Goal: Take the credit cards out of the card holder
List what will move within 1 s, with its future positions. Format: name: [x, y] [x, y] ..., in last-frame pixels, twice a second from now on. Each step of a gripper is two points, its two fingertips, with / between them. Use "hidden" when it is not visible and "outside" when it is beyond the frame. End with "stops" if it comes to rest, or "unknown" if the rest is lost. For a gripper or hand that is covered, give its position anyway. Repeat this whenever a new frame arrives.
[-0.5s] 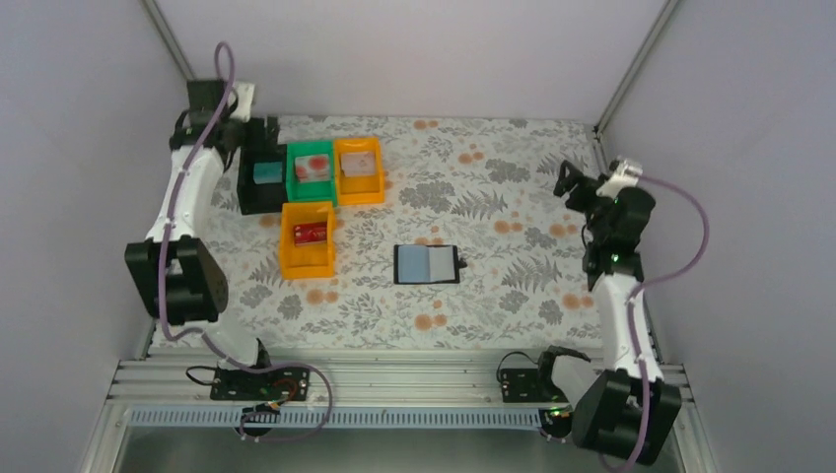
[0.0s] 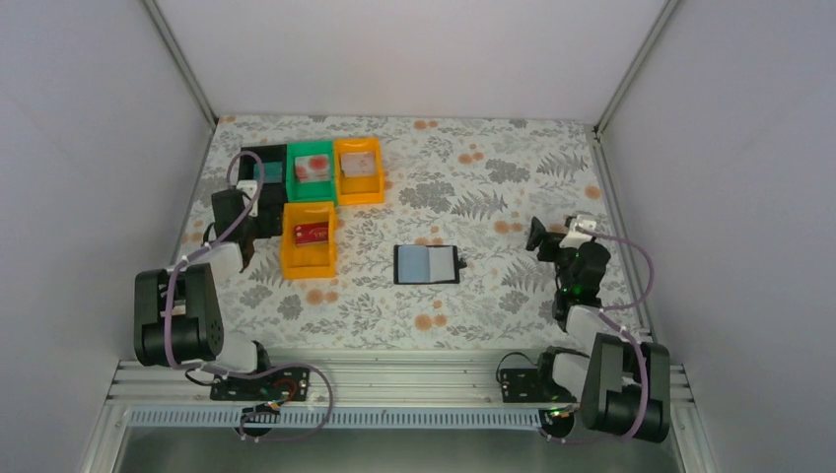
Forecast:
robot's left gripper: [237, 212]/[276, 211] [263, 206]/[302, 213] [258, 199]/[298, 204]
robot's right gripper: [536, 218]/[573, 223] [516, 207]/[554, 206] [514, 204]/[551, 202]

